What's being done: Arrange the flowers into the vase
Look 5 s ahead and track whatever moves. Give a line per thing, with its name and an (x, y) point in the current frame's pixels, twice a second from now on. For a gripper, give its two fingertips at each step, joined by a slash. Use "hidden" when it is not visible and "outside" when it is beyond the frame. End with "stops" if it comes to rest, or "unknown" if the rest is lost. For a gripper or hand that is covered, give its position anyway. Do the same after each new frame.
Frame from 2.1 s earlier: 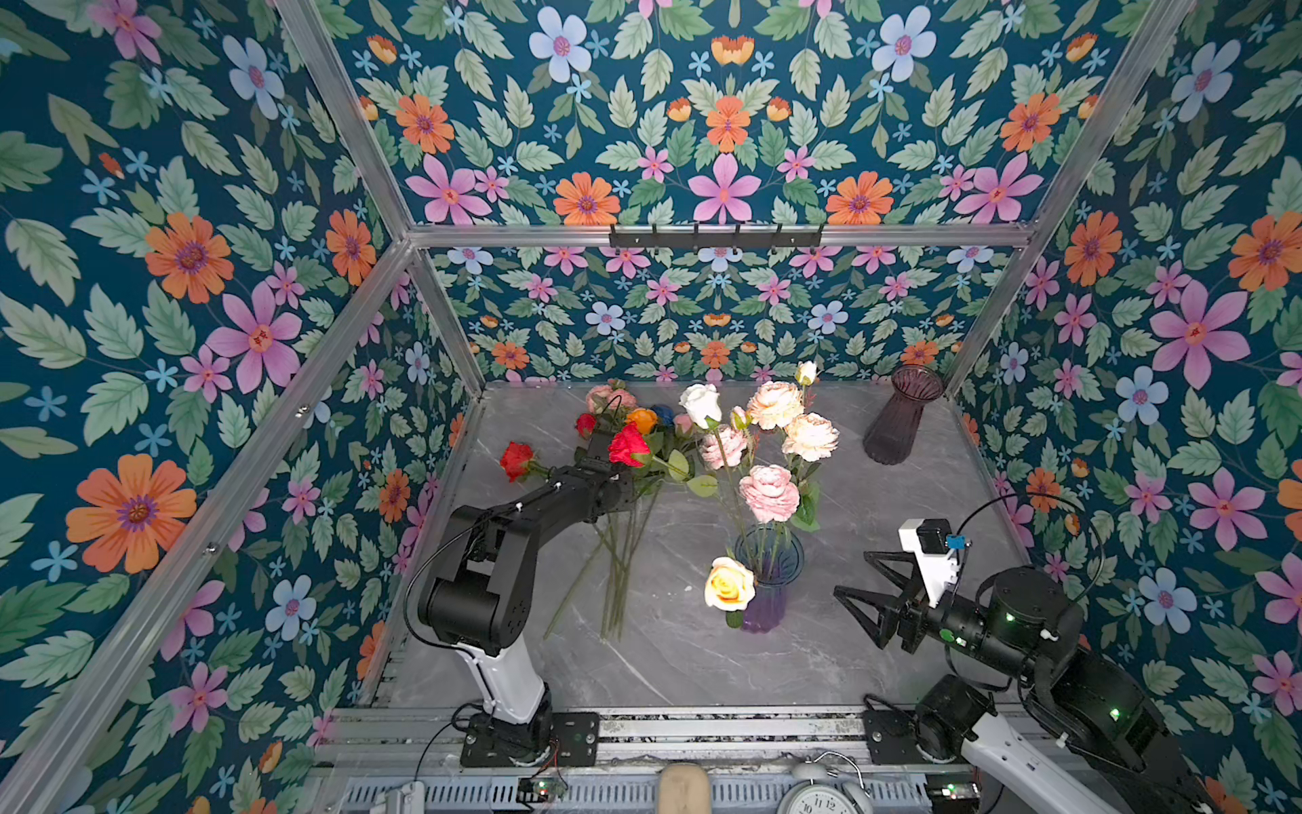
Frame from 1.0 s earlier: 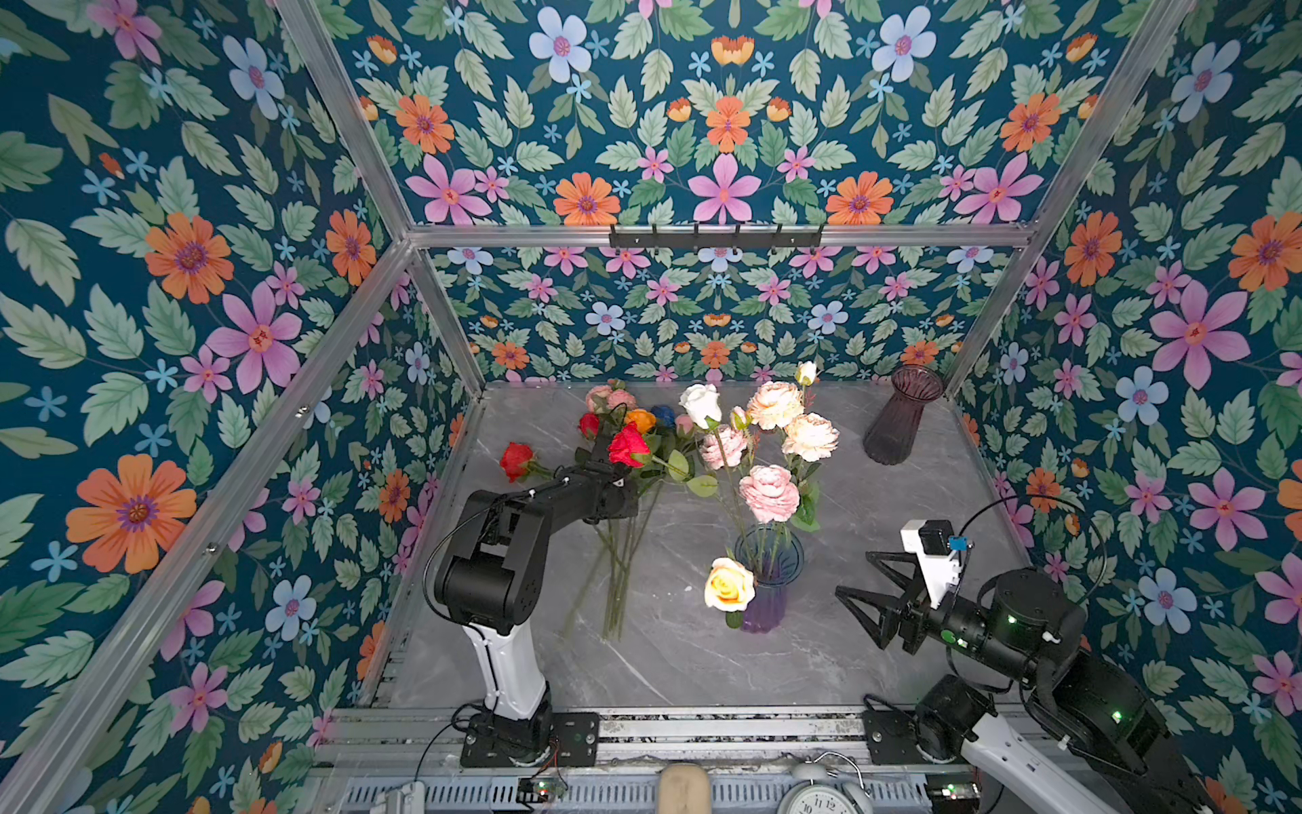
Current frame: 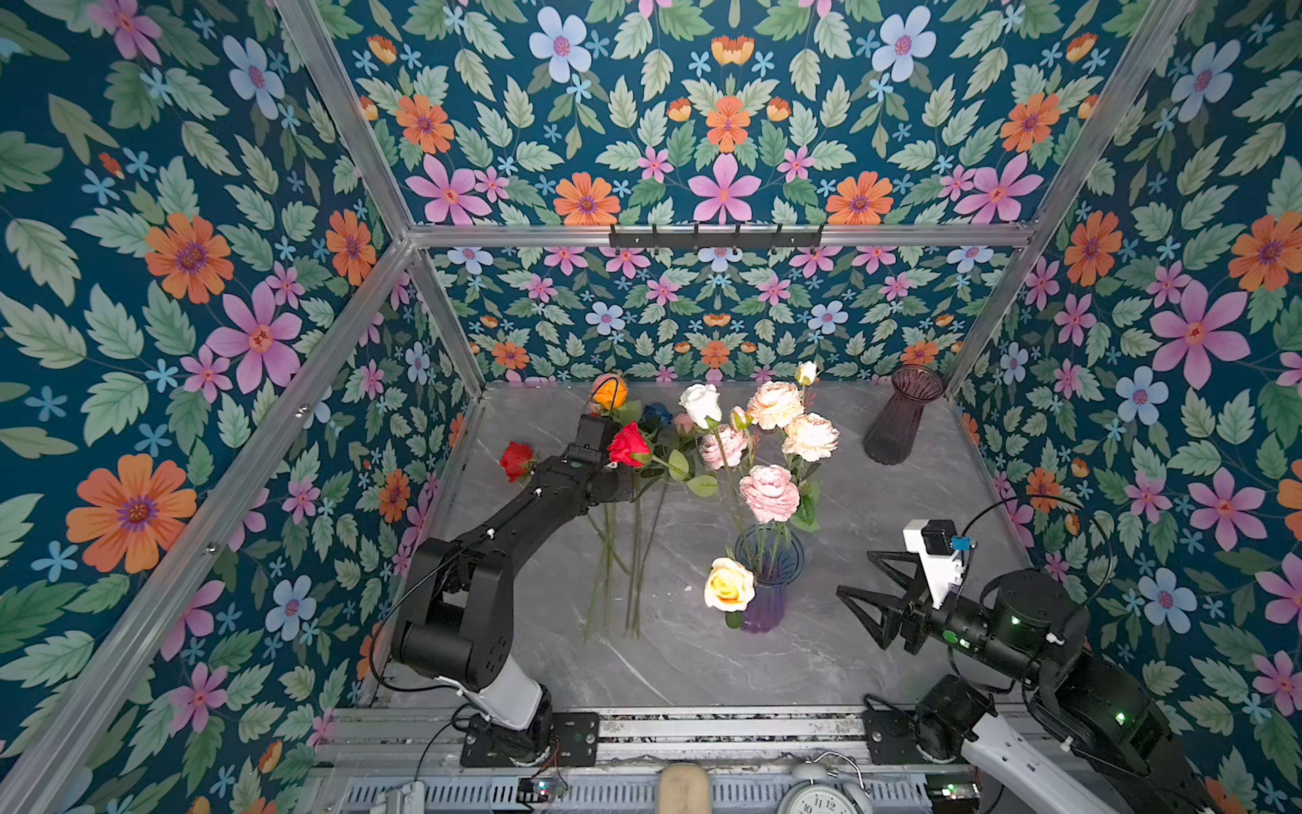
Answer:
yellow rose: (606, 474) (618, 488) (629, 499) (629, 499) (629, 499) (627, 499) (615, 477) (547, 365) (549, 273) (639, 254) (705, 263)
robot's left gripper: (618, 483)/(621, 483) (632, 511)/(634, 510) (635, 515)/(642, 514) (630, 503)/(638, 503) (618, 535)/(628, 535) (619, 544)/(628, 545) (627, 538)/(629, 538) (586, 445)/(588, 445) (658, 412)/(659, 414) (689, 430)/(690, 432) (723, 432)/(723, 434)
robot's right gripper: (838, 589)/(868, 557) (839, 592)/(869, 560) (838, 591)/(868, 559) (838, 591)/(868, 560) (838, 593)/(868, 561) (838, 593)/(868, 561) (839, 593)/(869, 561) (836, 568)/(866, 533) (807, 526)/(814, 478) (746, 416)/(742, 367) (714, 402)/(702, 366)

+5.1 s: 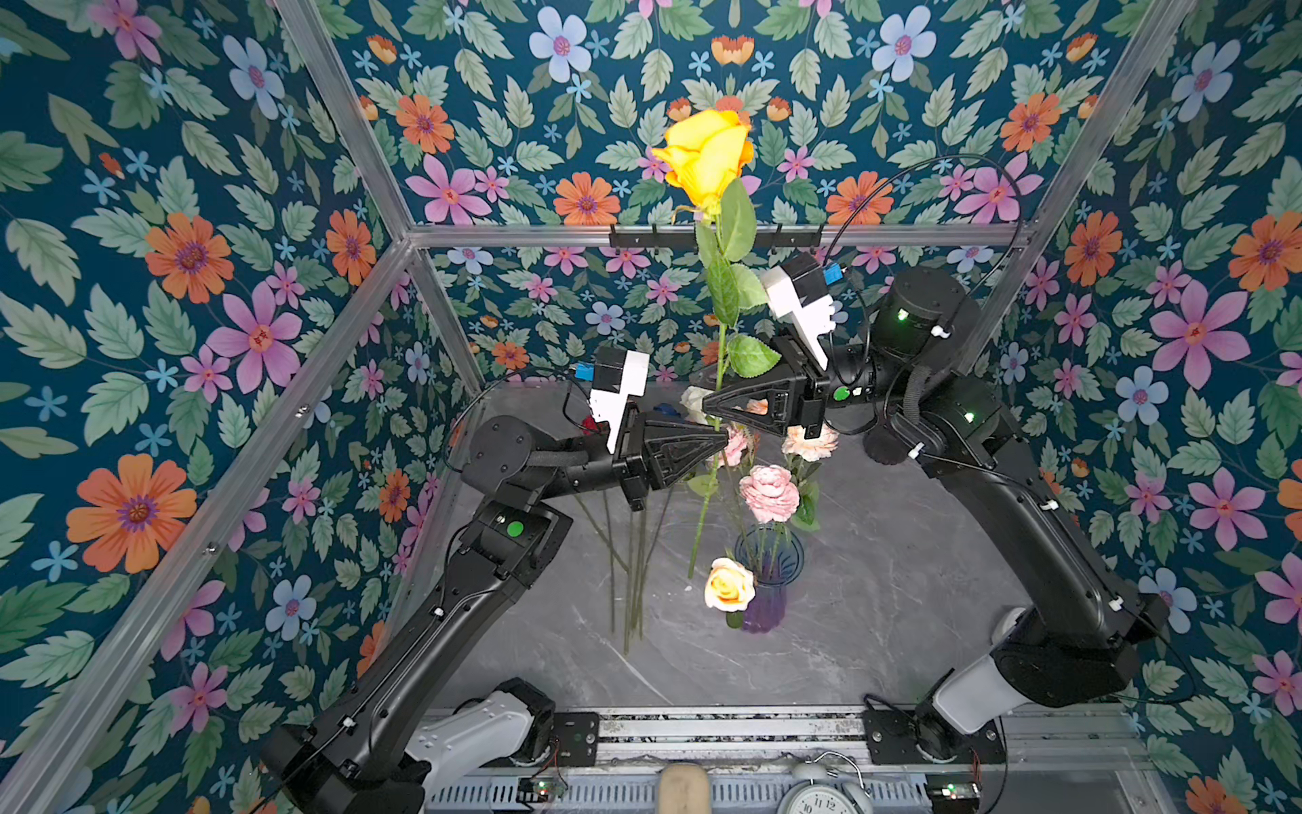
yellow rose: (718, 265) (888, 228) (936, 282) (903, 395) (837, 410) (794, 462) (806, 482) (825, 477) (830, 474) (831, 474) (829, 462)
robot's left gripper: (726, 433)/(726, 436) (693, 408)/(717, 462) (615, 441)/(662, 472) (612, 445)/(658, 473) (622, 440)/(667, 468) (622, 441)/(667, 470) (628, 450)/(671, 478) (636, 510)/(670, 523) (691, 585)/(716, 600) (741, 574)/(763, 615) (764, 564)/(782, 600)
robot's right gripper: (708, 399)/(700, 375) (739, 362)/(739, 359) (925, 405)/(927, 401) (837, 475)/(838, 472) (800, 478)/(801, 476) (779, 529)/(780, 527) (792, 555)/(812, 511) (843, 581)/(863, 554) (796, 615)/(817, 603) (791, 614)/(810, 585) (783, 604)/(802, 581)

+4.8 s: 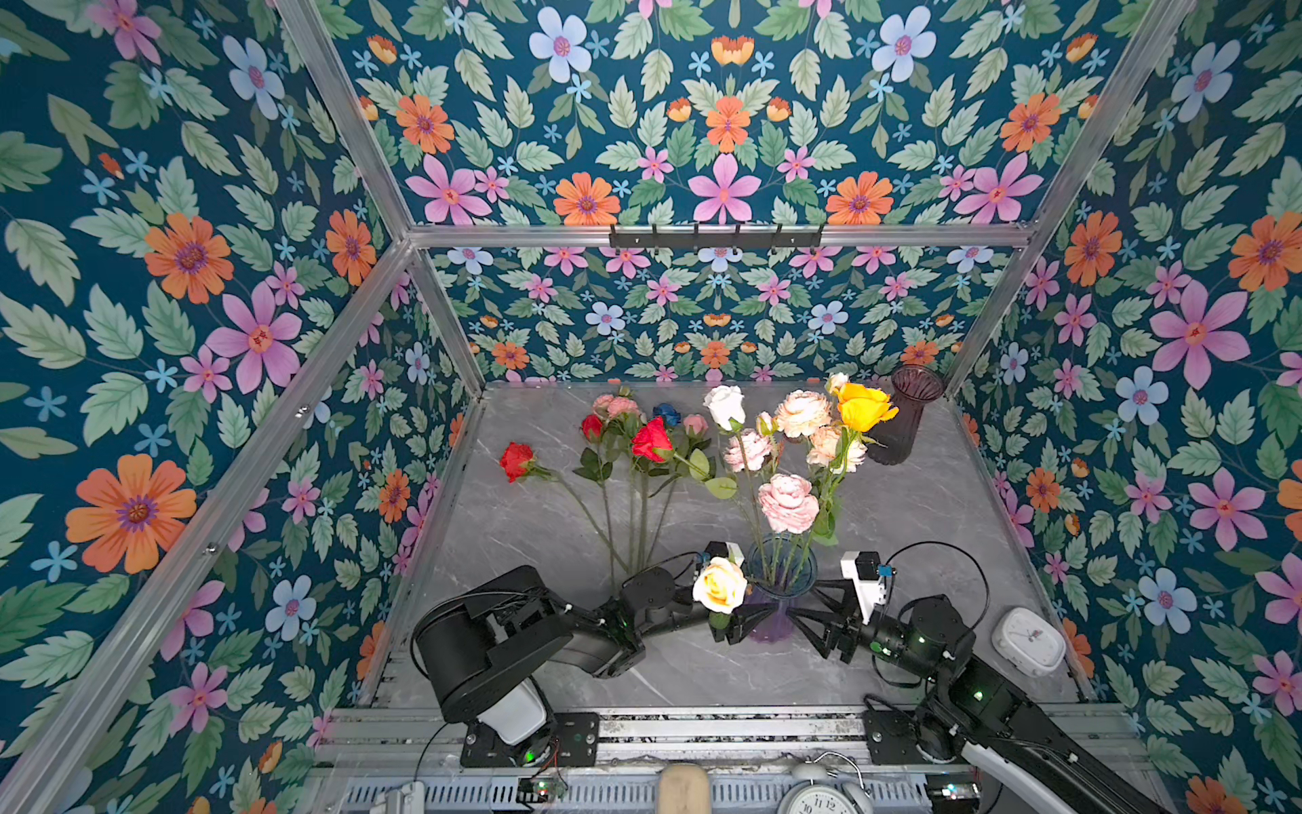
yellow rose: (832, 474) (825, 444) (824, 415) (818, 381) (809, 342) (799, 311) (794, 302) (816, 307) stops
blue-purple glass vase with flowers: (775, 588) (784, 564) (794, 540) (801, 504) (807, 459) (804, 424) (802, 411) (818, 421) stops
robot's left gripper: (758, 568)/(776, 605) (768, 549)/(789, 582) (774, 522)/(800, 552) (777, 492)/(811, 514) (784, 454)/(819, 470) (781, 420)/(816, 430) (782, 404)/(815, 410) (793, 424)/(827, 436) (780, 437)/(821, 454) (755, 474)/(797, 493) (746, 526)/(773, 545)
robot's right gripper: (786, 611)/(804, 587) (787, 587)/(810, 566) (814, 574)/(839, 559) (826, 572)/(851, 558) (839, 574)/(865, 559) (852, 565)/(882, 555) (864, 504)/(892, 517) (868, 480)/(895, 494) (912, 454)/(929, 482) (953, 401)/(957, 421) (952, 381)/(959, 394)

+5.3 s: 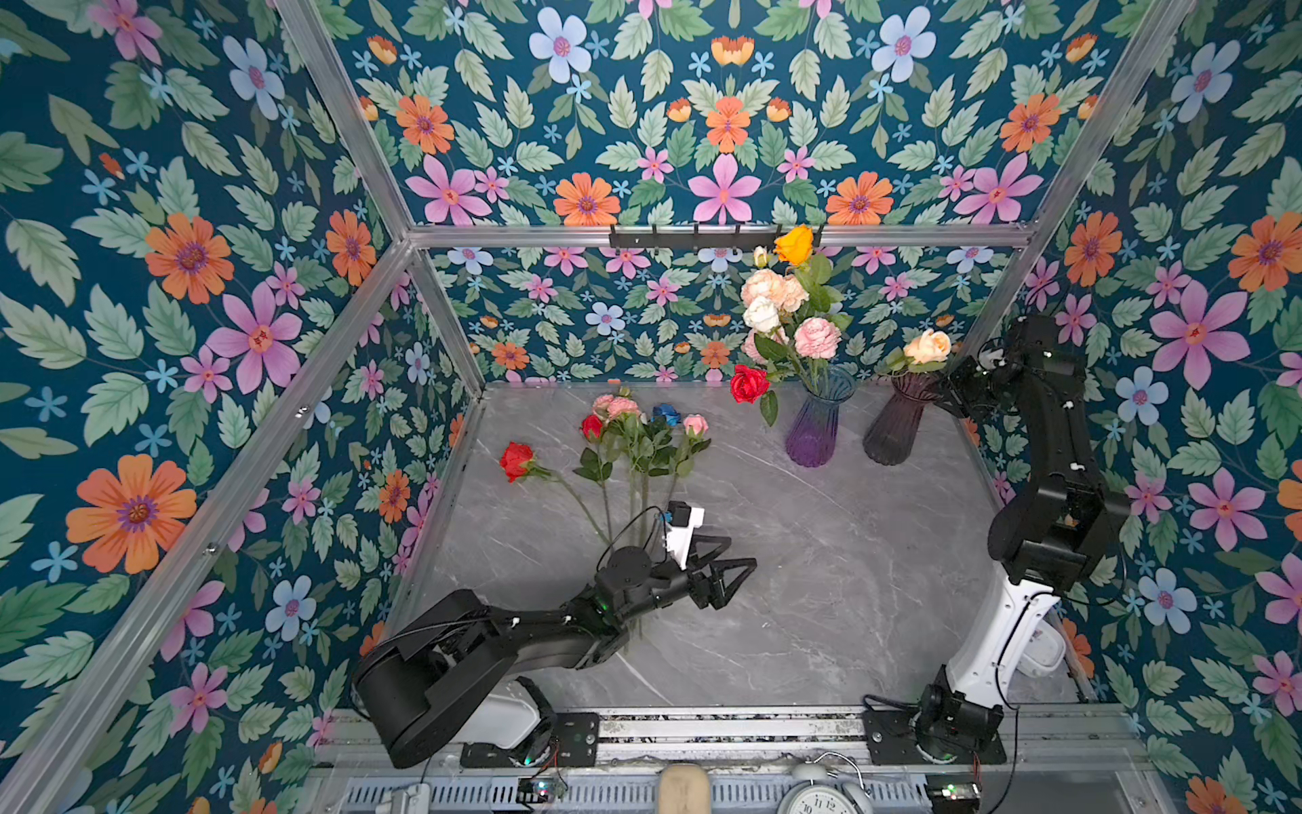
dark maroon glass vase: (901, 415) (892, 420) (911, 460) (874, 505) (836, 551) (813, 576) stops
robot's left gripper: (729, 539)/(754, 561) (706, 543)/(734, 567) (698, 540)/(728, 567) (651, 513)/(690, 531) (622, 515)/(671, 526) (607, 519)/(654, 519) (594, 534)/(642, 527) (581, 542)/(619, 529) (602, 493)/(622, 490) (599, 492)/(608, 491) (591, 471)/(593, 471)
robot's right gripper: (932, 386)/(941, 399) (921, 394)/(924, 397) (943, 449)/(947, 453) (868, 560)/(872, 563) (841, 580)/(845, 582) (838, 557)/(843, 559) (821, 552)/(852, 560) (858, 525)/(900, 530) (888, 543)/(934, 547) (905, 549)/(954, 554) (897, 546)/(946, 550)

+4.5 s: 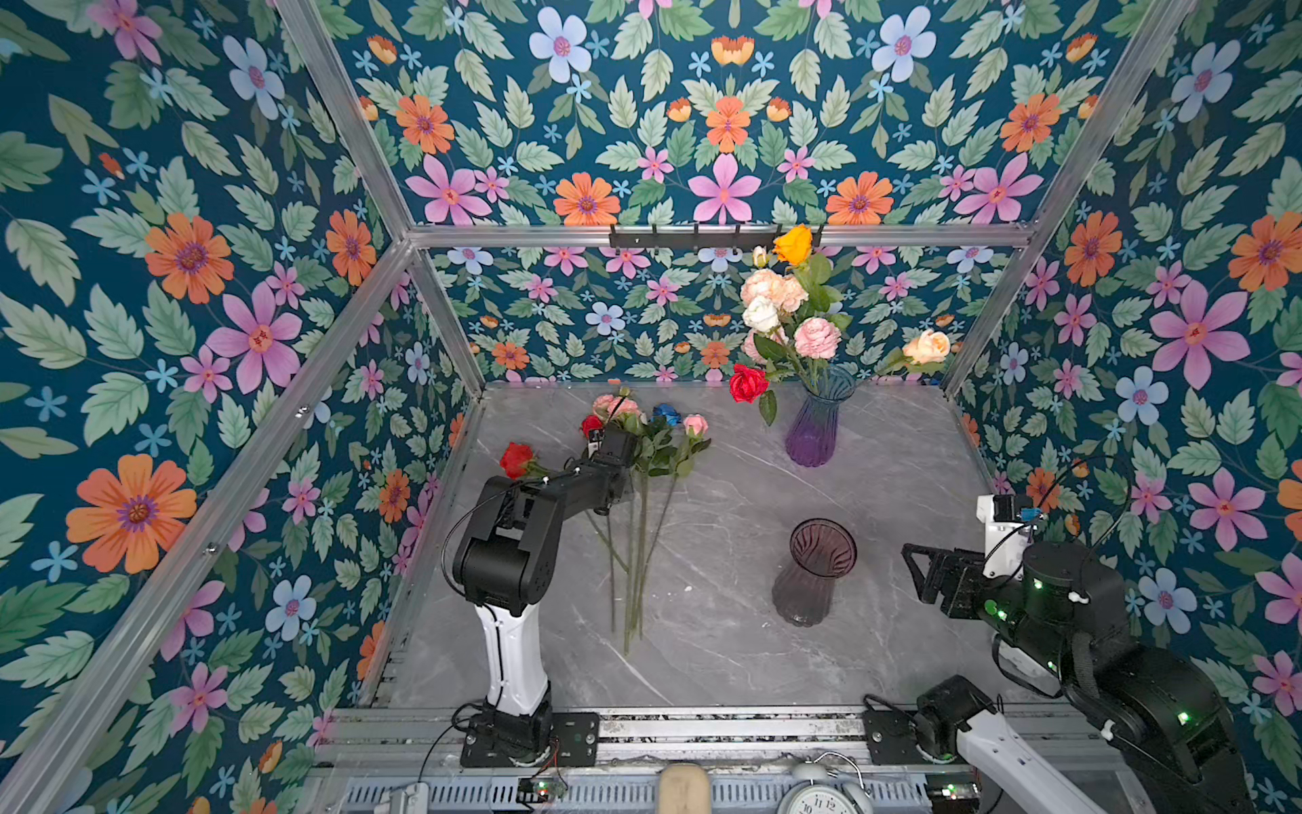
red rose: (602, 480) (588, 468) (590, 293) (826, 291) (823, 370) (799, 439) (743, 478) stops
robot's left gripper: (599, 492)/(608, 491) (591, 471)/(593, 471) (629, 356)/(631, 356) (828, 368)/(829, 371) (838, 421)/(839, 423) (806, 449)/(825, 495) (739, 491)/(773, 538) (632, 505)/(673, 520) (616, 493)/(638, 491) (627, 495)/(636, 494) (636, 490)/(638, 490)
robot's right gripper: (905, 549)/(954, 554) (897, 546)/(946, 550) (893, 542)/(941, 545) (907, 540)/(955, 544) (918, 543)/(968, 546) (908, 552)/(958, 555) (888, 545)/(936, 548) (878, 537)/(924, 540) (886, 539)/(931, 541) (900, 547)/(947, 550) (907, 551)/(954, 553)

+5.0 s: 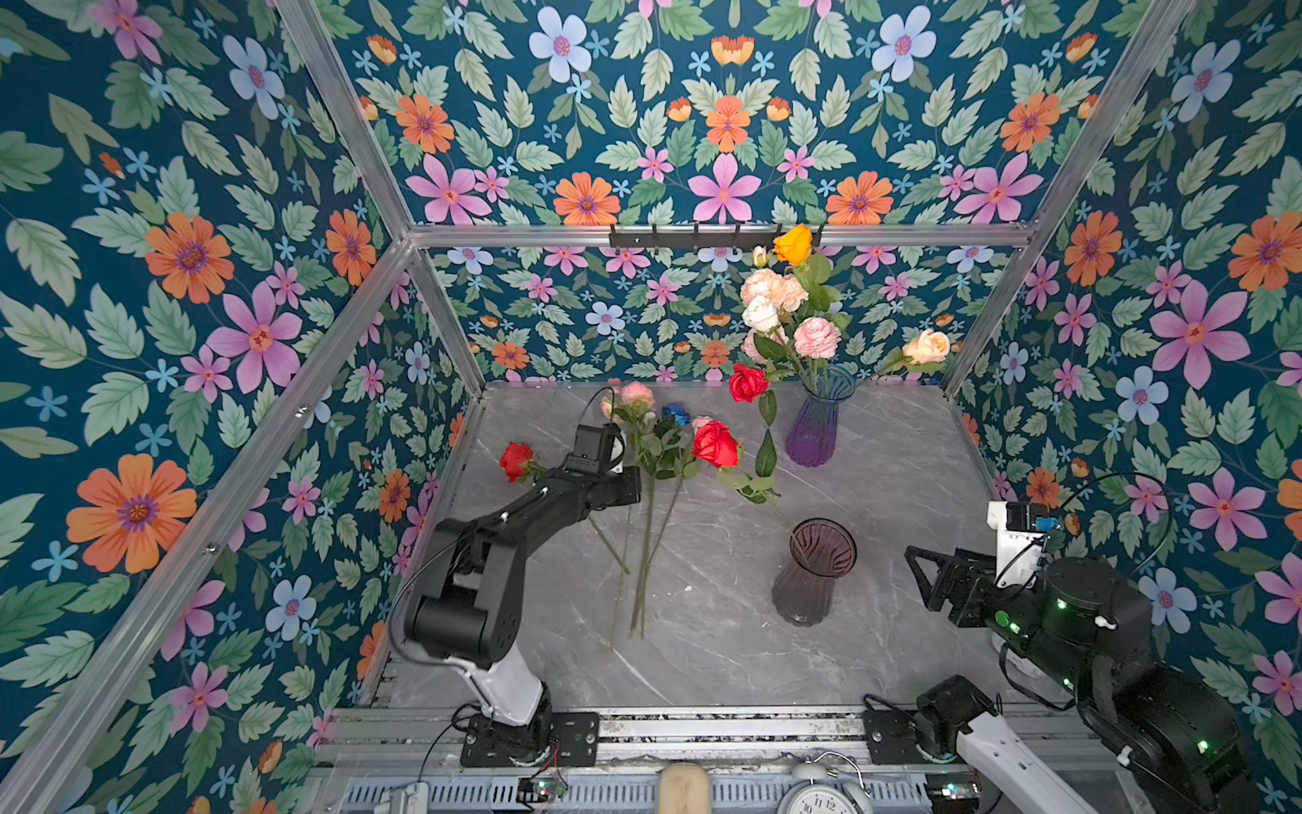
pink multi-bloom flower stem: (629, 458) (498, 203) (787, 195) (999, 315) (1048, 332) (1053, 330) (1005, 349) (940, 394) (1001, 478) (1012, 461) (1027, 480)
robot's left gripper: (635, 485)/(637, 485) (597, 357)/(599, 358) (831, 403)/(831, 407) (931, 481)/(931, 485) (936, 475)/(937, 479) (936, 465)/(937, 469) (914, 481)/(915, 484) (867, 454)/(892, 506) (827, 437)/(858, 493) (647, 464)/(688, 482) (589, 508)/(614, 499)
robot's right gripper: (908, 551)/(955, 553) (901, 551)/(947, 554) (905, 547)/(949, 550) (922, 557)/(968, 560) (922, 560)/(968, 562) (923, 557)/(969, 560) (919, 563)/(965, 565) (912, 565)/(958, 568) (905, 563)/(951, 566) (881, 554)/(923, 556) (870, 553)/(908, 555)

